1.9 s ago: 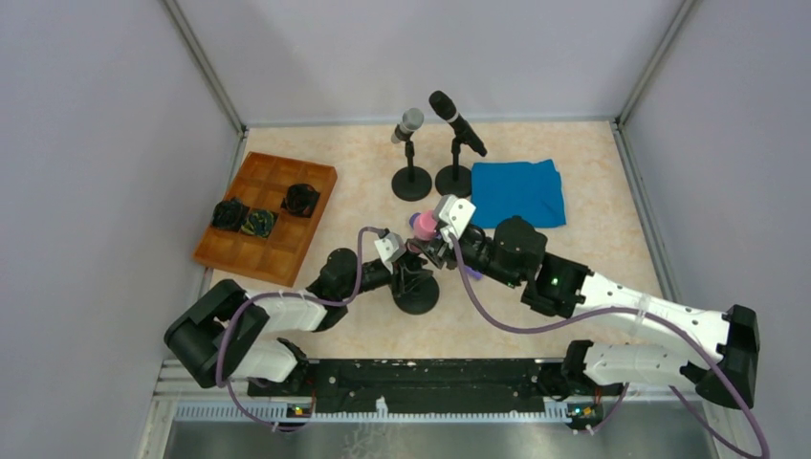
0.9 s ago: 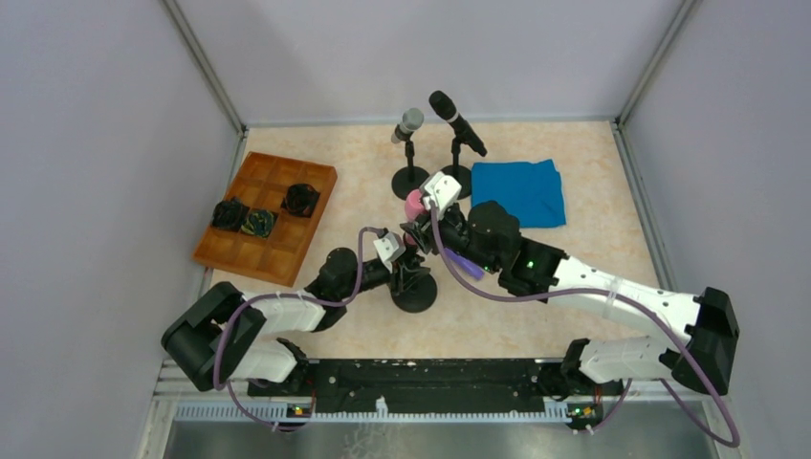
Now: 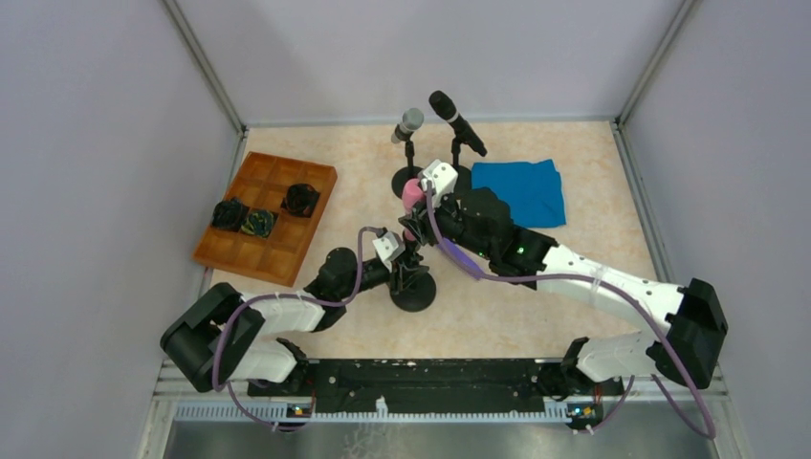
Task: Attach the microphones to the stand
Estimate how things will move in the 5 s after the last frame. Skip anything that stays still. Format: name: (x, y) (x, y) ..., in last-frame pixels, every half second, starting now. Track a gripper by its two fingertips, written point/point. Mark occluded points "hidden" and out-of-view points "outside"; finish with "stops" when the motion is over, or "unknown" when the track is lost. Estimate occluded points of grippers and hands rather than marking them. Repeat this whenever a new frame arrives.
pink microphone: (412, 208) (410, 206) (418, 229) (426, 256) (431, 261) (432, 261) (433, 259) (435, 261) (436, 272) stops
black microphone stand with round base: (412, 278) (412, 278) (413, 280) (412, 282) (413, 283) (413, 283) (413, 283) (414, 287) (415, 294) stops
robot's right gripper: (401, 222)/(410, 213) (399, 223)/(408, 214) (404, 237)/(412, 226) (414, 261)/(421, 248) (419, 259)/(426, 247) (419, 259)/(426, 247) (420, 257)/(428, 245) (418, 263)/(434, 240) (418, 273)/(429, 249) (415, 275)/(421, 259) (413, 269)/(418, 254)

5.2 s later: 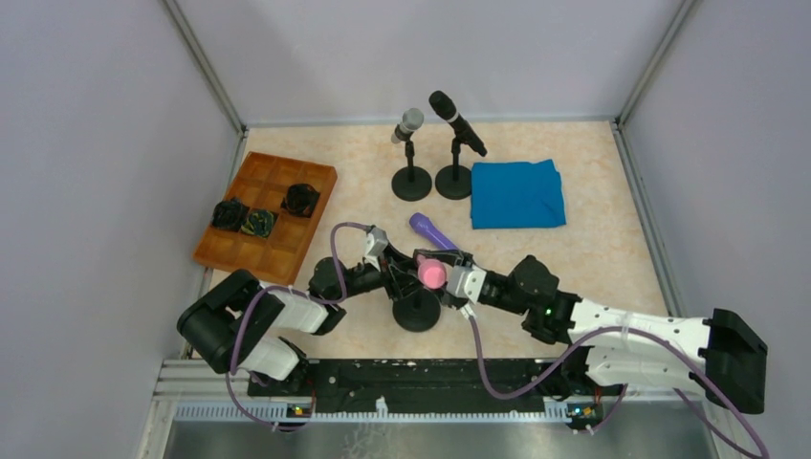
pink microphone: (431, 273) (431, 268) (428, 264) (425, 254) (423, 252) (421, 250) (418, 247) stops
robot's right gripper: (410, 266)/(415, 252) (411, 262)/(416, 248) (409, 258)/(414, 244) (407, 250)/(412, 237) stops

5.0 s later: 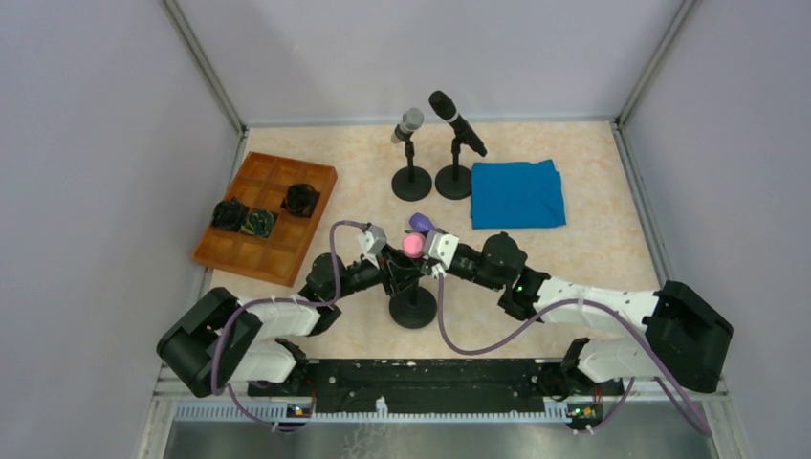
pink microphone: (413, 247) (418, 249) (414, 251) (391, 224) (369, 181) (358, 143) (361, 126) (364, 131) (358, 136) stops
black microphone stand with round base: (412, 294) (412, 298) (410, 299) (392, 273) (373, 231) (365, 193) (366, 173) stops
robot's left gripper: (426, 262)/(430, 270) (428, 265)/(431, 273) (427, 268)/(430, 276) (403, 243)/(409, 249) (367, 190)/(375, 193) (360, 162)/(367, 164) (361, 139)/(369, 141) (356, 143)/(374, 148) (342, 161)/(372, 169) (334, 192)/(363, 197) (310, 222)/(342, 221)
robot's right gripper: (402, 247)/(407, 235) (404, 250)/(412, 229) (407, 257)/(421, 225) (446, 261)/(465, 231) (447, 264)/(466, 237) (449, 267)/(467, 240) (449, 274)/(467, 246) (450, 275)/(468, 248) (451, 261)/(472, 237) (481, 219)/(506, 212) (538, 205)/(566, 205)

